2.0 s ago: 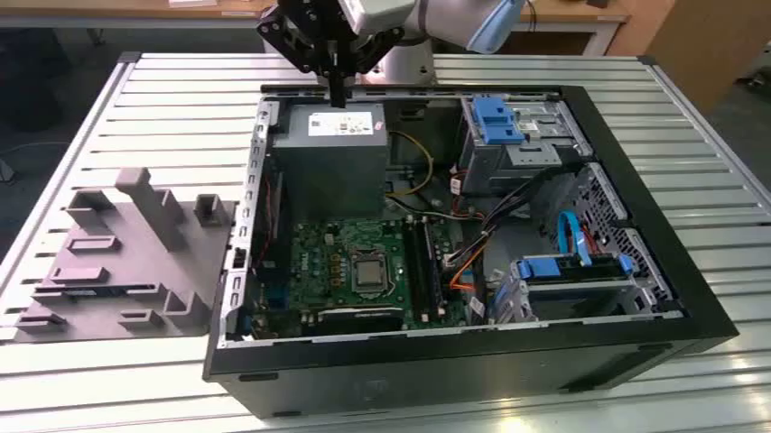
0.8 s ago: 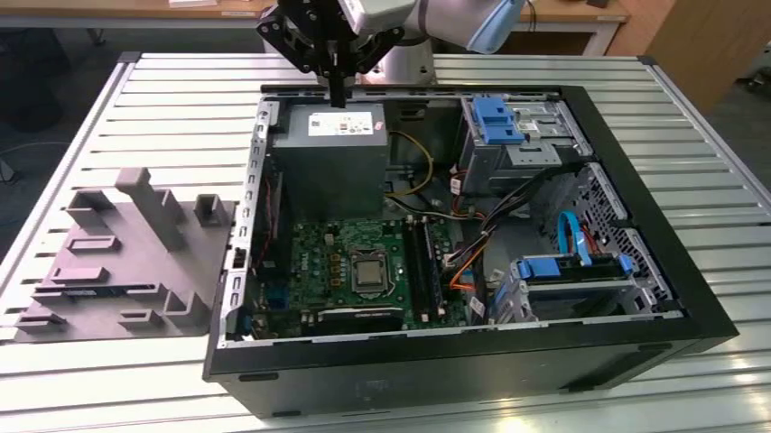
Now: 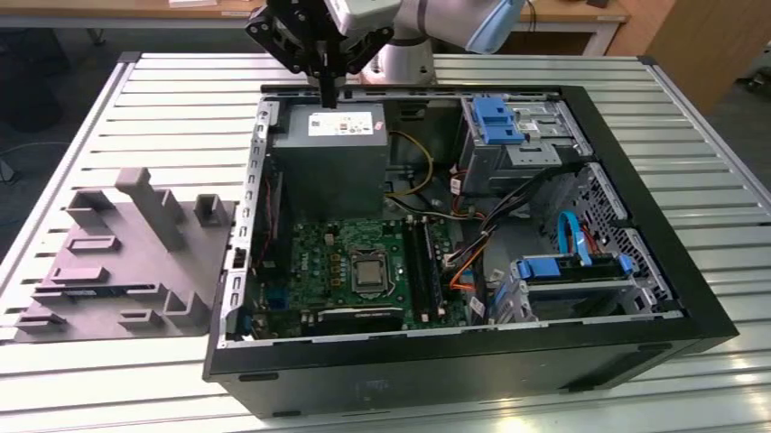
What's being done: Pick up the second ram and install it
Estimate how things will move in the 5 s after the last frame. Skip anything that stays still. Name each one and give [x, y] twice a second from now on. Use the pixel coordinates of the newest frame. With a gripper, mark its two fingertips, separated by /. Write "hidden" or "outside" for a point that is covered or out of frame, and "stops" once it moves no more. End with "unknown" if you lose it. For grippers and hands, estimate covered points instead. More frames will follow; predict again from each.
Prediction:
gripper: [333, 113]/[332, 113] [325, 114]/[324, 114] [319, 114]/[318, 114] [311, 114]/[310, 114] [300, 115]/[300, 115] [288, 115]/[287, 115] [275, 116]/[274, 116] [262, 116]/[261, 116] [250, 117]/[249, 117] [239, 117]/[239, 117] [237, 117]/[237, 117]

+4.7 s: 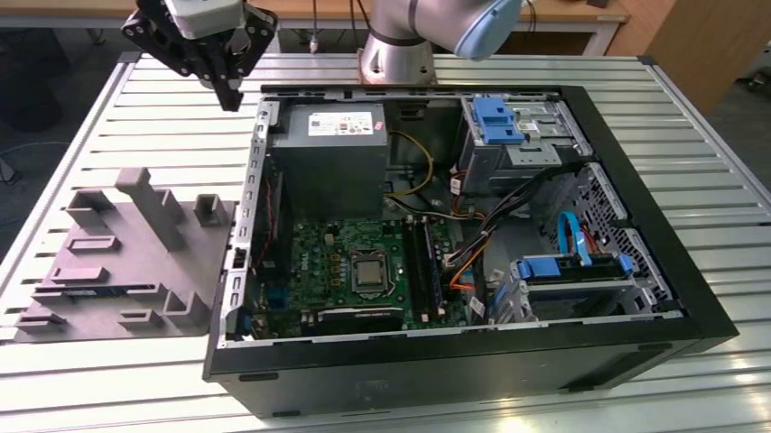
gripper: [237, 118]/[237, 118] [237, 117]/[236, 117] [234, 118]/[233, 118] [218, 118]/[217, 118] [200, 120]/[200, 120] [183, 122]/[183, 122] [172, 127]/[171, 127] [161, 133]/[161, 133] [151, 140]/[150, 140] [140, 147]/[139, 147] [130, 155]/[129, 155]

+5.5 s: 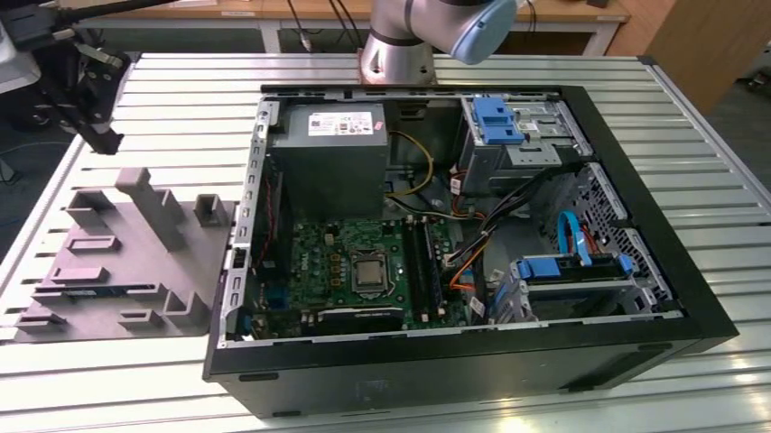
gripper: [119, 162]/[119, 162] [110, 170]/[109, 170] [101, 179]/[101, 179] [95, 188]/[94, 188] [91, 194]/[90, 194] [85, 199]/[84, 199] [79, 206]/[79, 206] [74, 212]/[73, 212] [70, 219]/[69, 219] [69, 225]/[68, 225] [69, 232]/[69, 232]

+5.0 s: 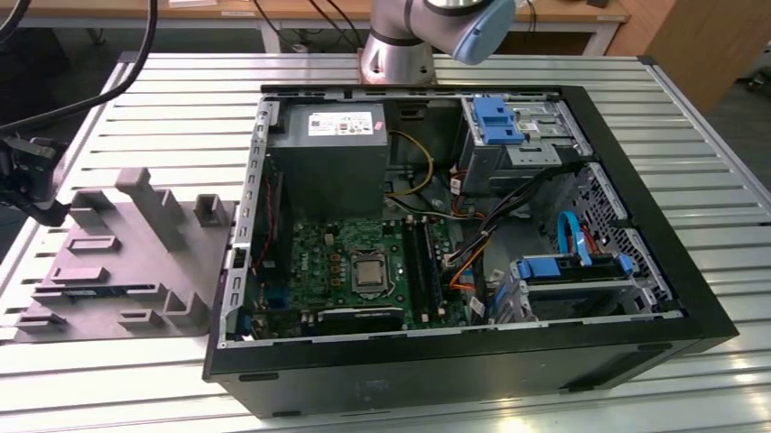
gripper: [69, 232]/[69, 232] [72, 238]/[72, 238] [75, 243]/[74, 243] stops

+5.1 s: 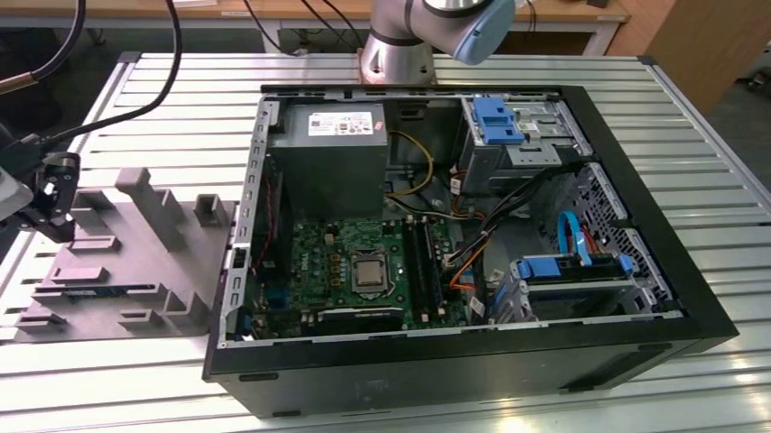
gripper: [77, 246]/[77, 246] [77, 248]/[77, 248] [78, 250]/[77, 250] [78, 252]/[77, 252] [78, 253]/[78, 254] [78, 255]/[78, 255] [78, 256]/[78, 257] [78, 258]/[78, 258] stops

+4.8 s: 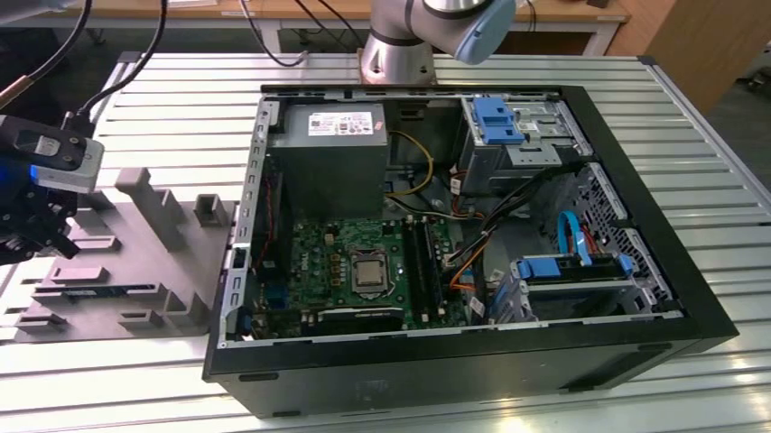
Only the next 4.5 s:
gripper: [78, 262]/[78, 263] [78, 264]/[78, 265] [79, 267]/[79, 267] [80, 269]/[79, 270] [79, 270]/[79, 271] [82, 271]/[82, 271] [86, 274]/[86, 274] [89, 276]/[89, 277] stops

